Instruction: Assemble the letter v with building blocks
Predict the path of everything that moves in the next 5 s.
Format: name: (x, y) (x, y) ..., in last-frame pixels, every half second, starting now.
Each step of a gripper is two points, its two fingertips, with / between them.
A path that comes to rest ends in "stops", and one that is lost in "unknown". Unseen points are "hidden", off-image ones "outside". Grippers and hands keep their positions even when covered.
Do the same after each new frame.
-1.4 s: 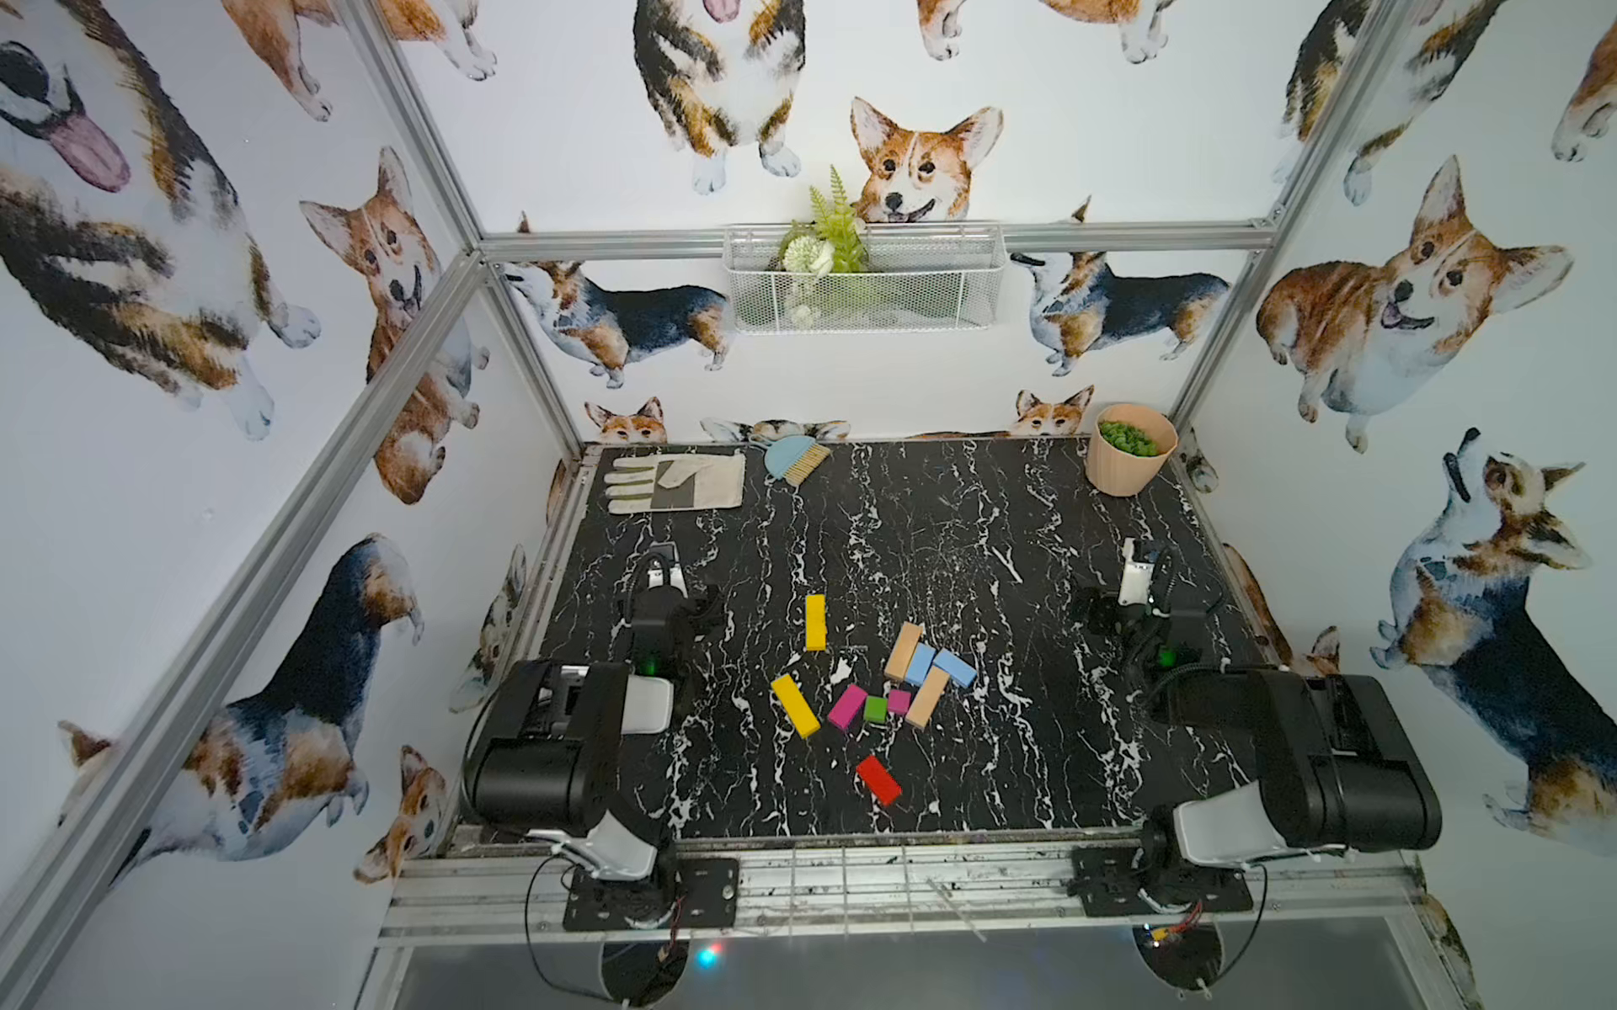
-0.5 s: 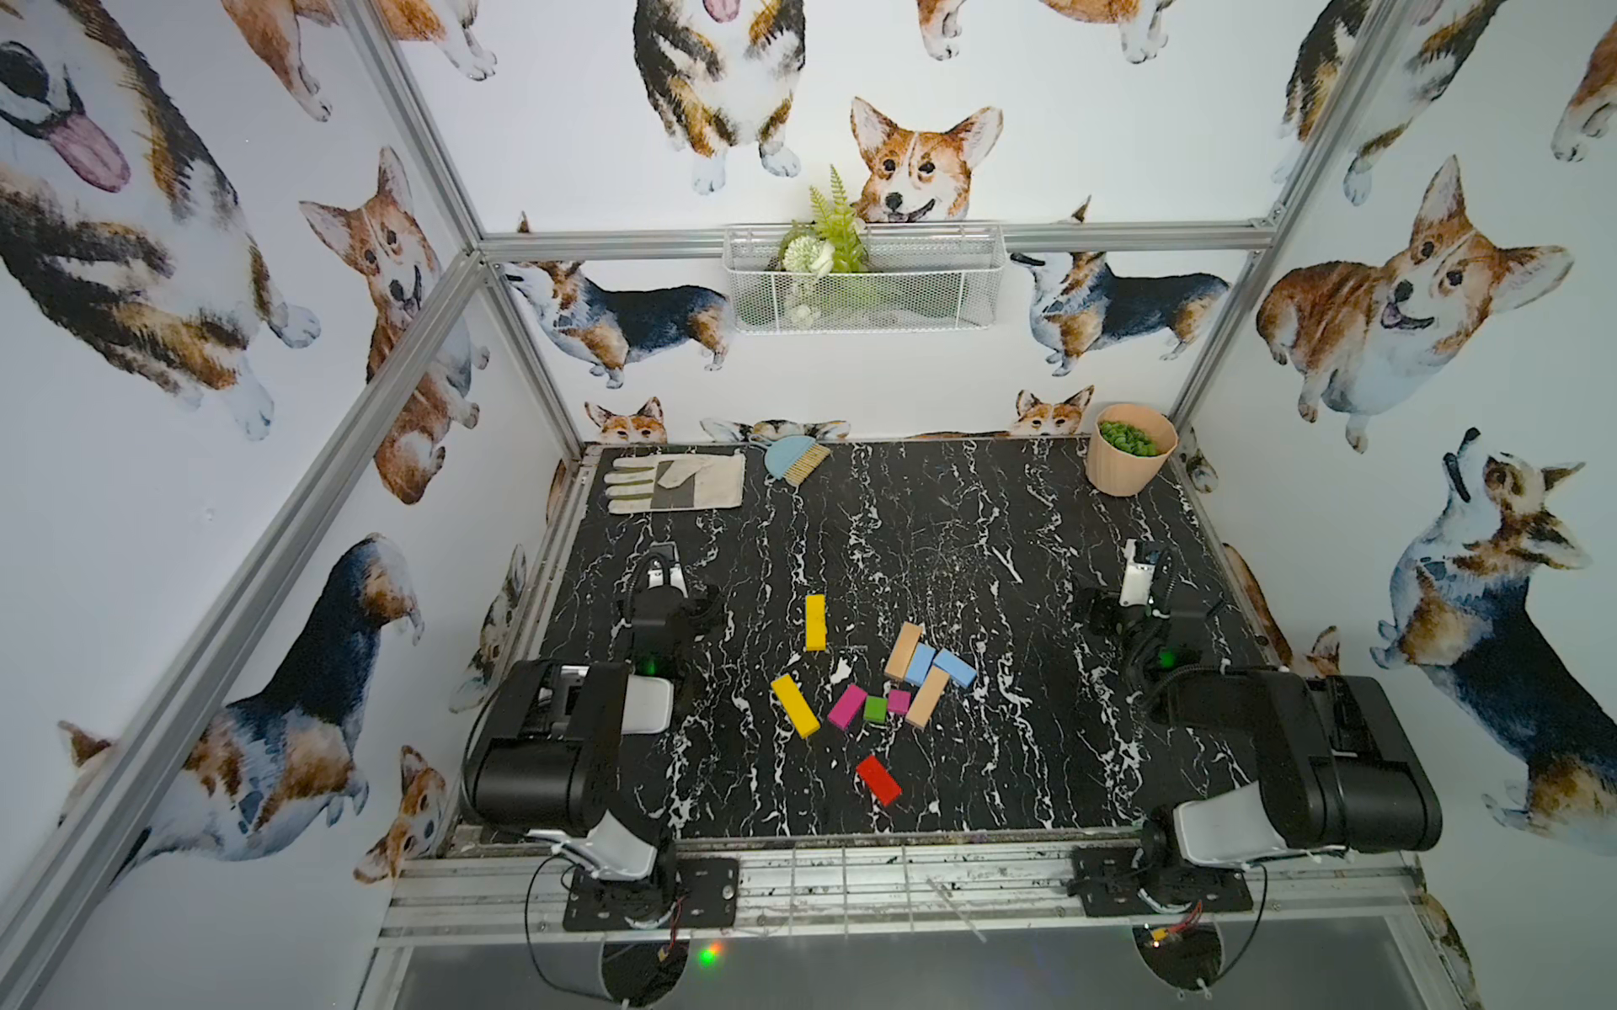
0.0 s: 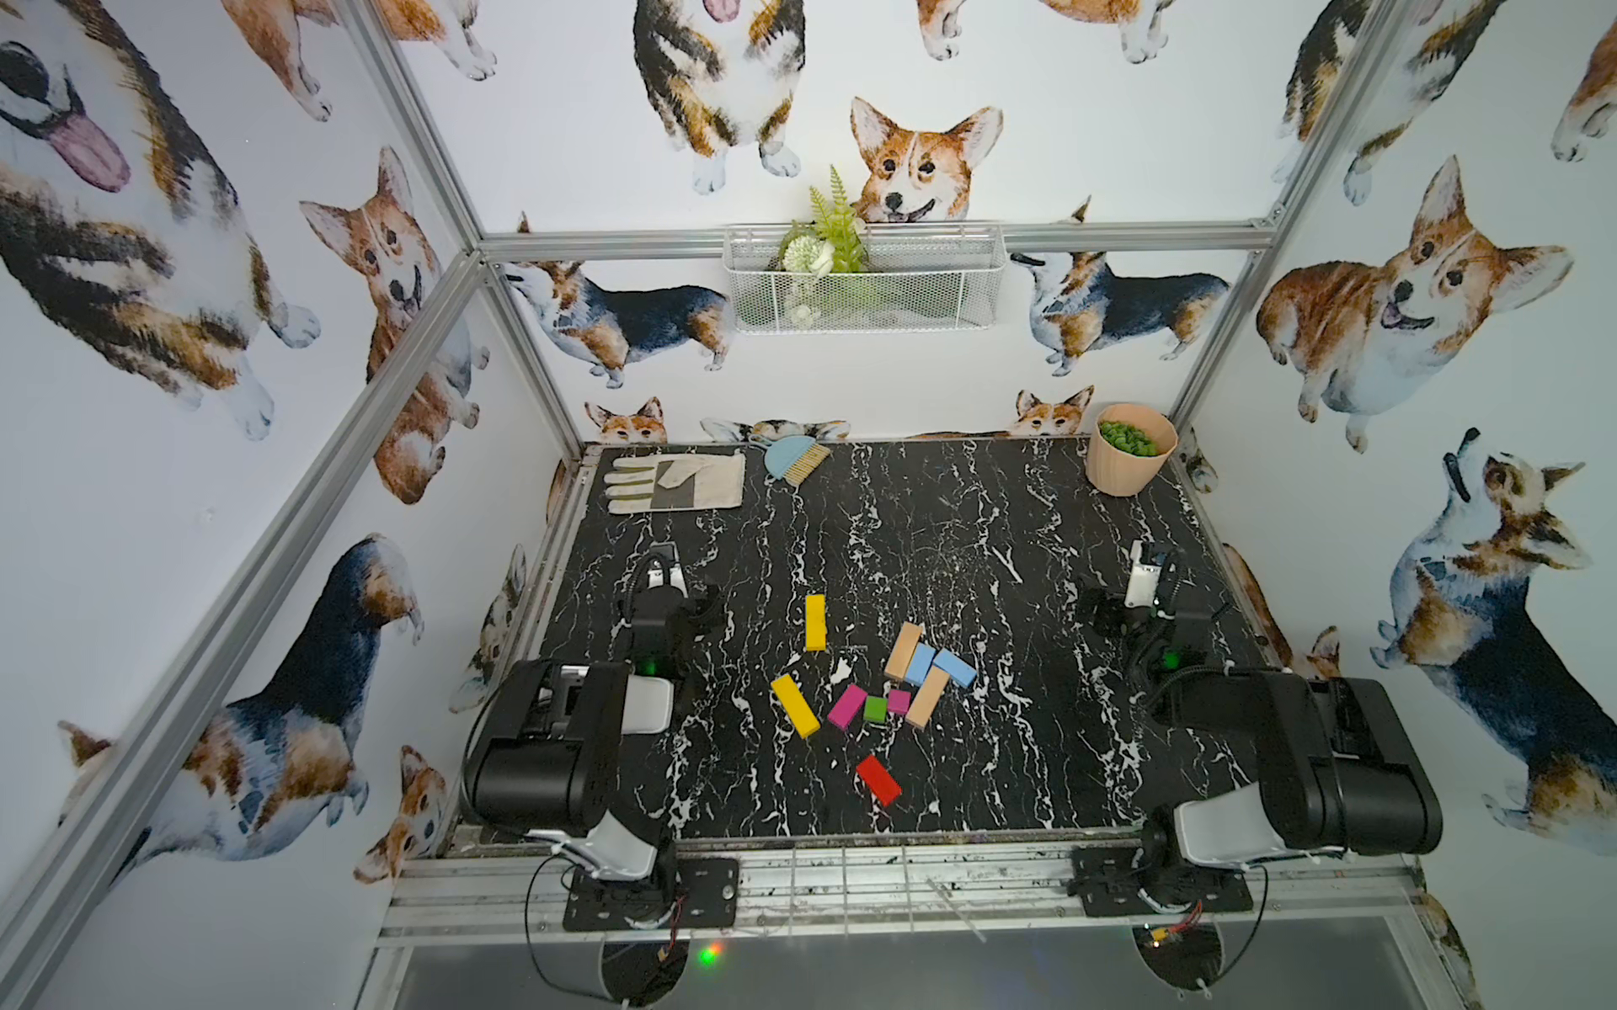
long yellow block: (816, 621) (816, 621) (816, 621) (816, 621) (816, 621) (816, 621) (815, 621) (805, 618) (785, 614) (775, 609) (781, 601)
left gripper: (642, 609)/(702, 609) (676, 599)/(732, 603) (711, 590)/(761, 598) (745, 581)/(791, 593) (786, 609)/(831, 619) (793, 616)/(838, 621) (802, 618)/(827, 618) (792, 616)/(817, 615) (772, 614)/(798, 609) (762, 611)/(787, 603) (768, 603)/(791, 593)
right gripper: (1086, 624)/(1114, 598) (1073, 608)/(1100, 582) (1060, 592)/(1086, 565) (1046, 576)/(1071, 548) (1048, 581)/(1074, 553) (1051, 583)/(1076, 555) (1051, 583)/(1076, 555) (1049, 584)/(1074, 556) (1039, 585)/(1065, 557) (1025, 586)/(1049, 559) (1006, 588)/(1028, 561)

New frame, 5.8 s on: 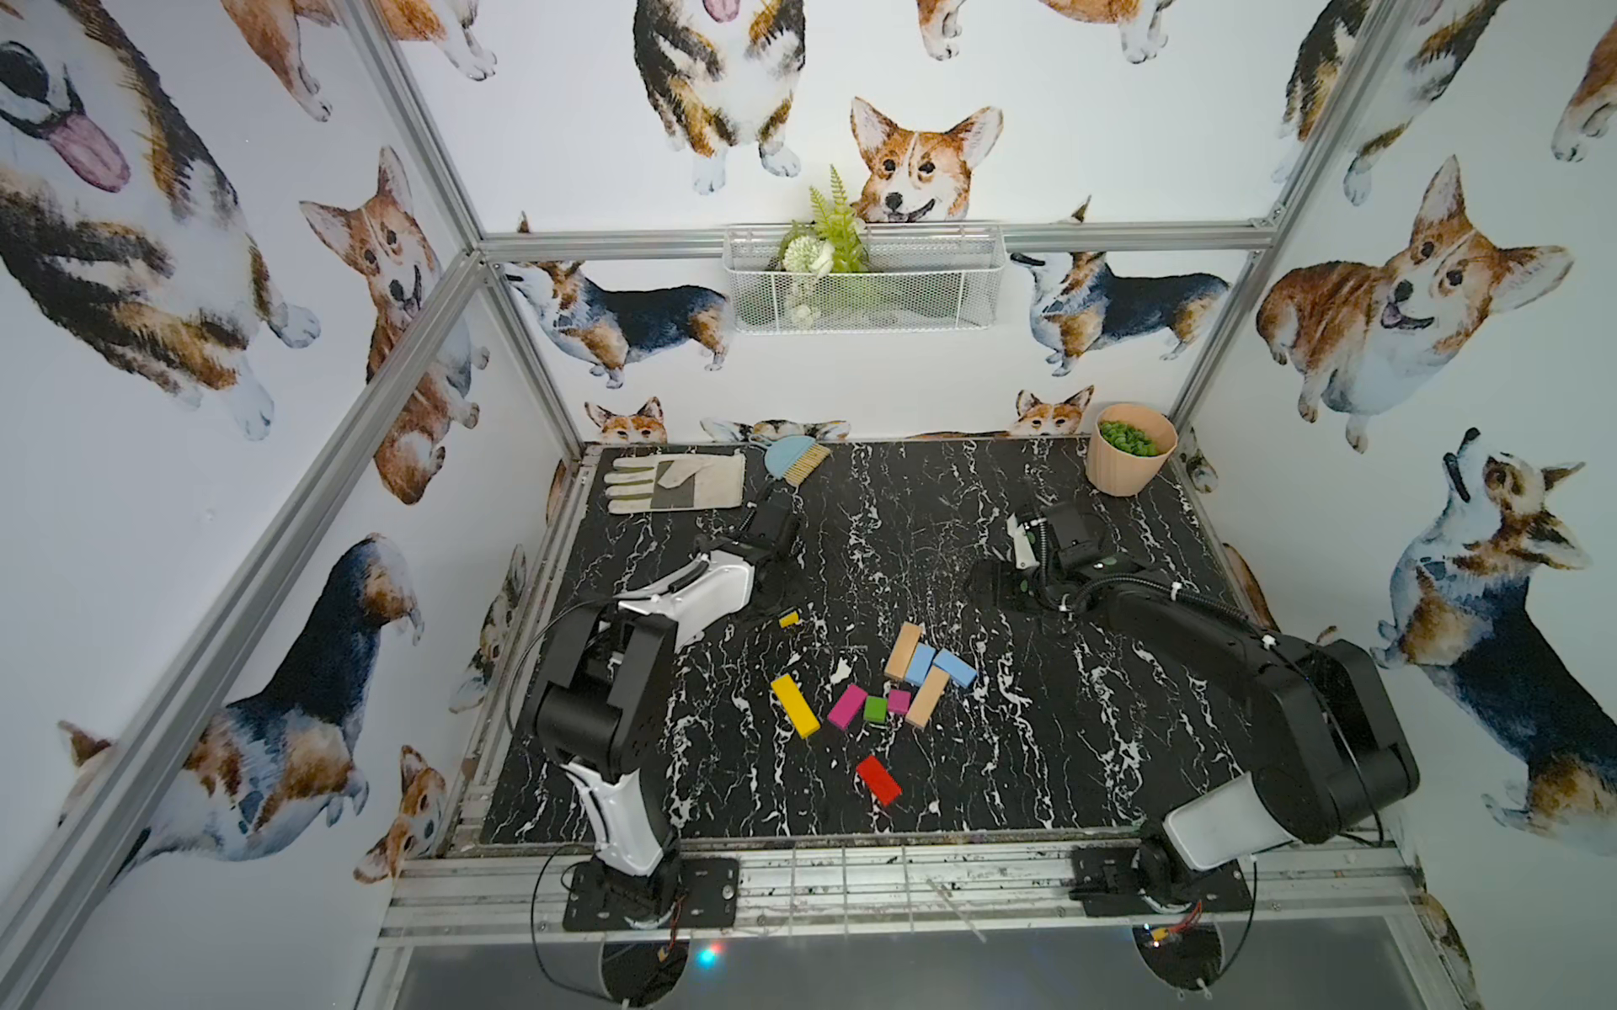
light blue block: (920, 664) (920, 664) (920, 664) (914, 672) (908, 679) (902, 687) stops
left gripper: (760, 603)/(798, 591) (711, 569)/(757, 561) (657, 545)/(710, 540) stops
right gripper: (978, 596)/(1001, 566) (926, 629)/(935, 596) (900, 654)/(902, 621) (905, 667)/(905, 635) (910, 681)/(907, 650) (915, 694)/(910, 664) (883, 667)/(878, 639) (902, 668)/(909, 640) (934, 677)/(955, 647) (948, 678)/(981, 651) (943, 671)/(977, 653)

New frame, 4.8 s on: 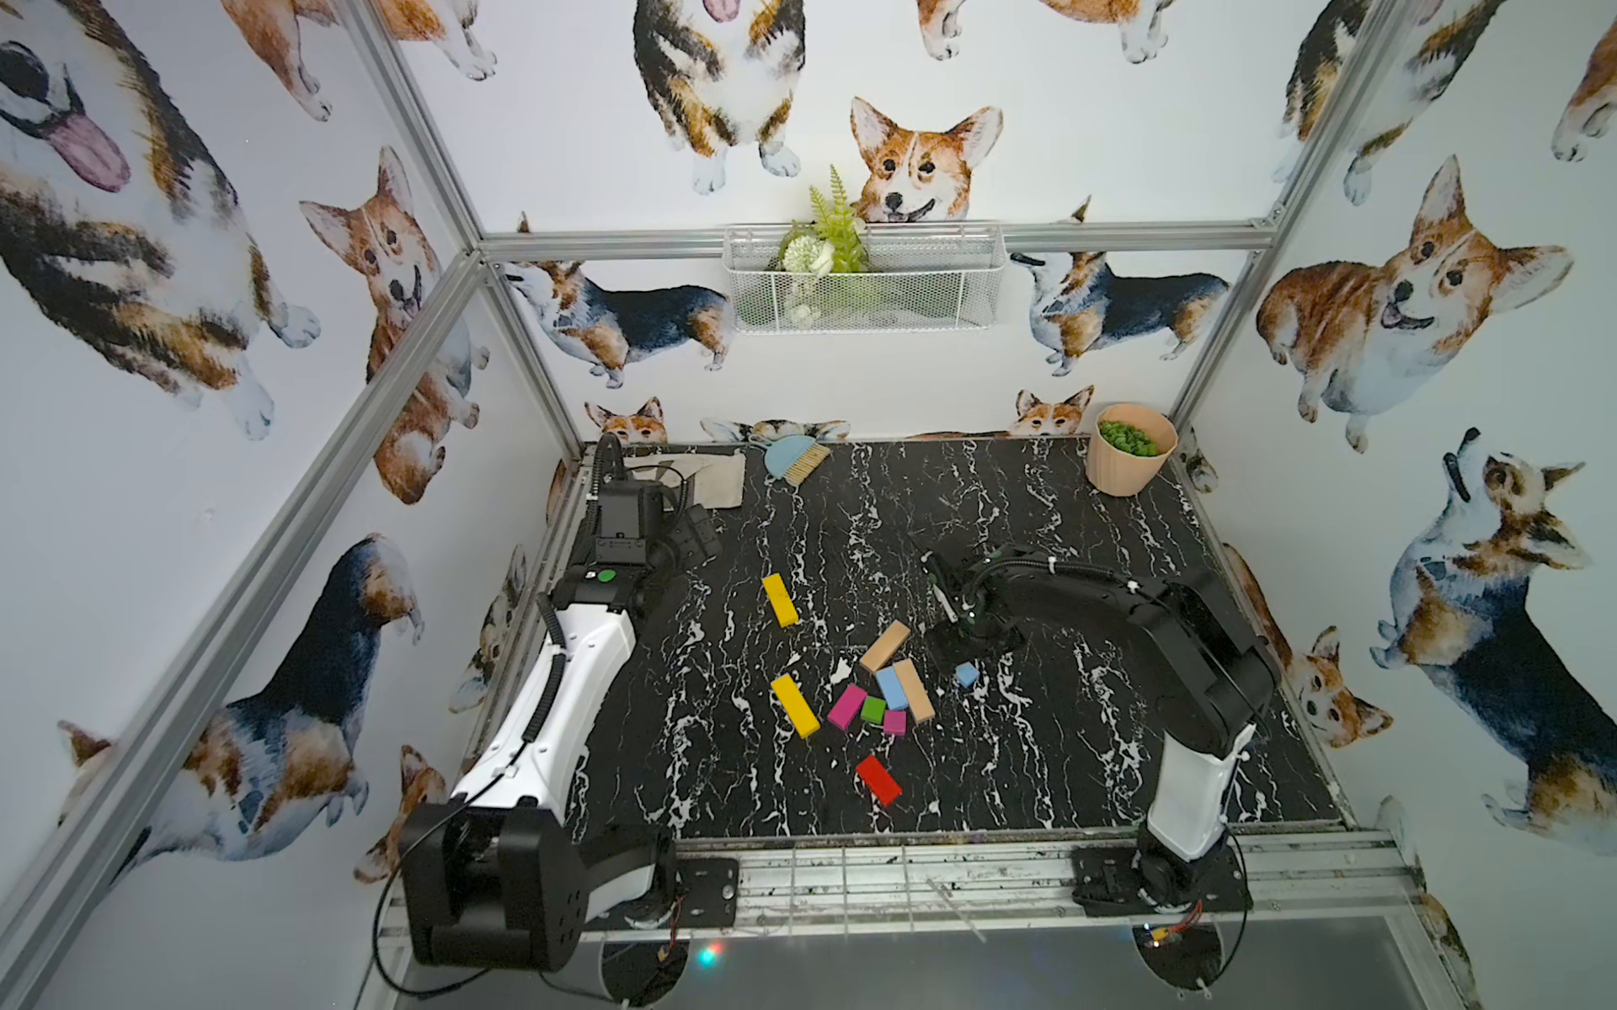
right gripper: (942, 672)/(978, 651) (945, 669)/(975, 656) (950, 669)/(977, 658) (951, 666)/(976, 656) (938, 641)/(962, 631) (903, 604)/(926, 594) (872, 605)/(895, 595) (871, 633)/(893, 623) (869, 648)/(892, 638) (831, 646)/(854, 636) (811, 651)/(834, 640)

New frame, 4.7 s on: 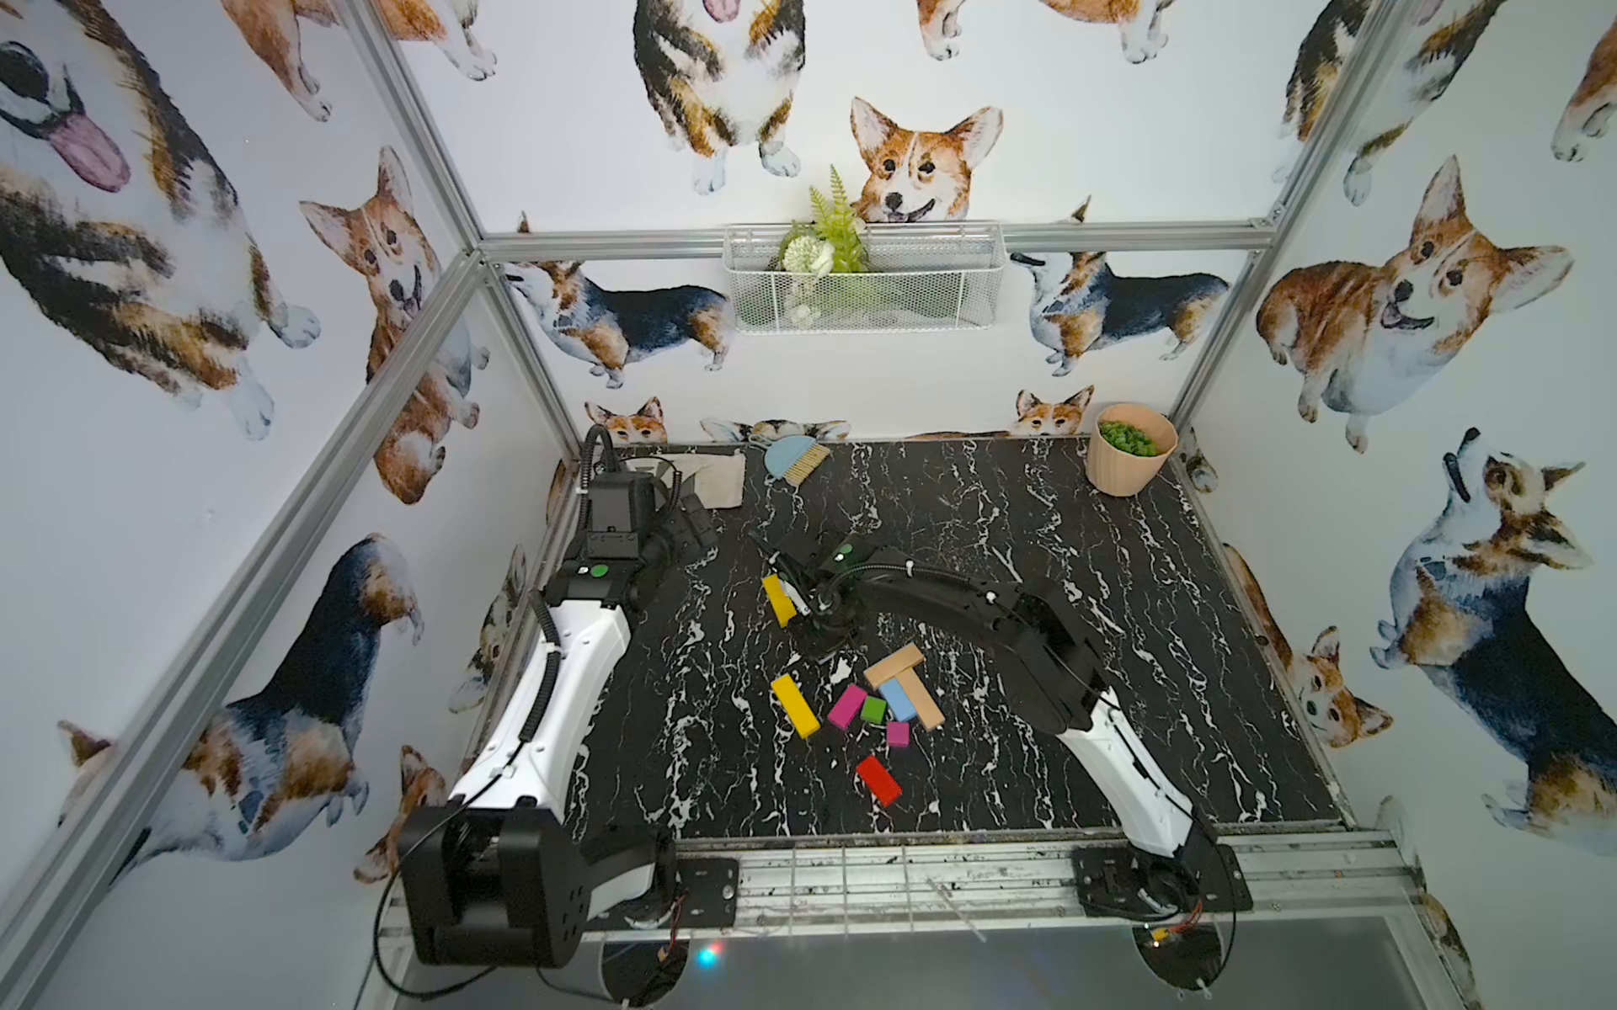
right gripper: (816, 651)/(839, 641) (808, 651)/(830, 639) (801, 650)/(824, 637) (796, 647)/(818, 635) (792, 645)/(815, 633) (791, 644)/(816, 631) (793, 646)/(821, 629) (804, 655)/(836, 637) (824, 667)/(857, 649) (848, 672)/(881, 655) (867, 689)/(900, 672)

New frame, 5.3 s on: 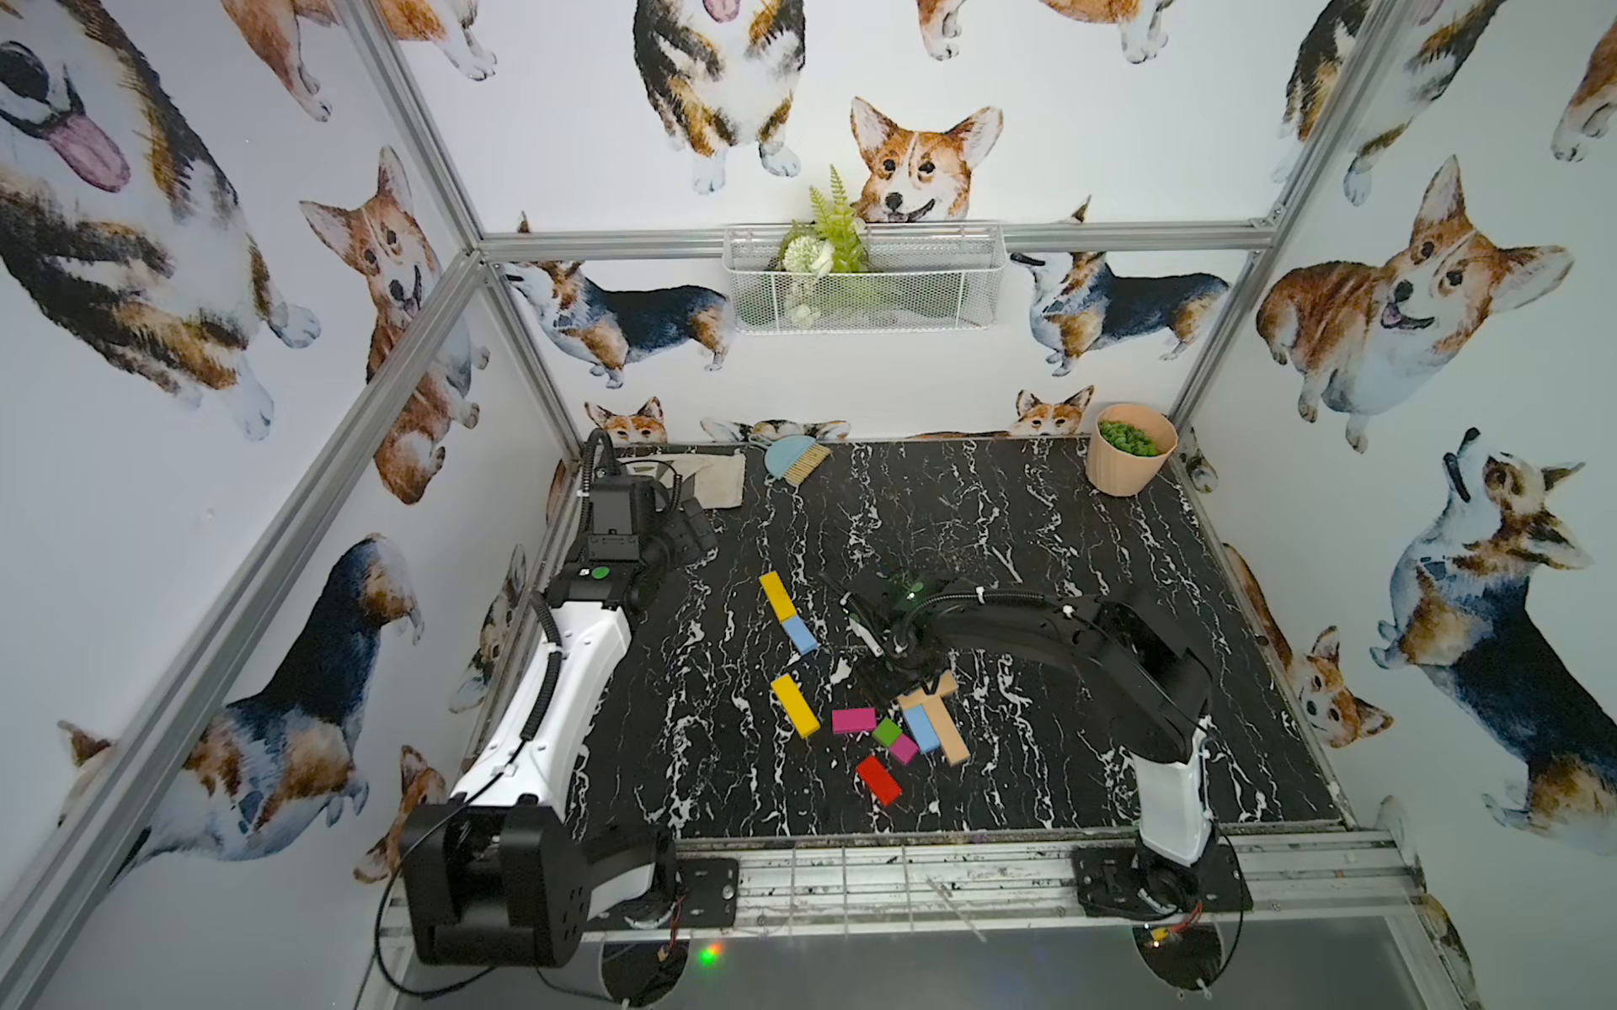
right gripper: (879, 699)/(912, 682) (896, 716)/(929, 698) (884, 734)/(917, 714) (874, 745)/(907, 725) (874, 743)/(901, 725) (874, 738)/(897, 723) (870, 732)/(893, 717) (842, 694)/(864, 679) (817, 666)/(839, 651) stops

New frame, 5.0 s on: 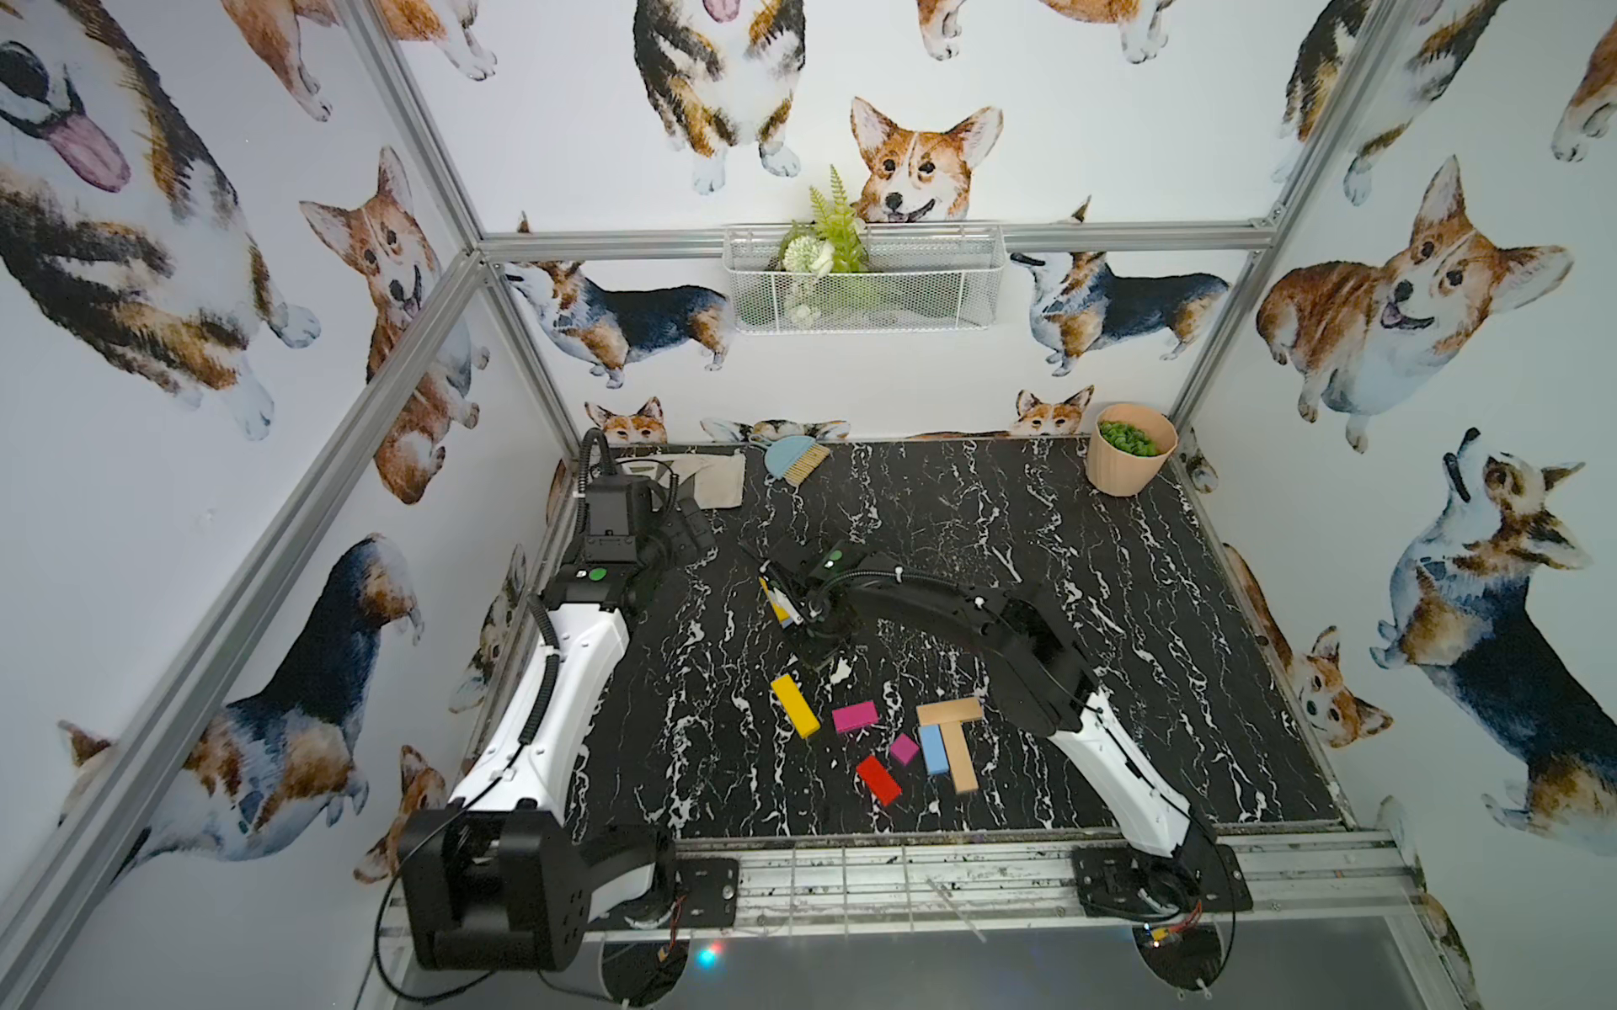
right gripper: (806, 664)/(829, 649) (806, 662)/(829, 646) (806, 662)/(829, 646) (806, 662)/(829, 646) (805, 663)/(830, 646) (801, 664)/(834, 644) (807, 662)/(840, 642) (839, 664)/(872, 643) (853, 701)/(886, 681) (852, 725)/(884, 704) (847, 727)/(880, 707)

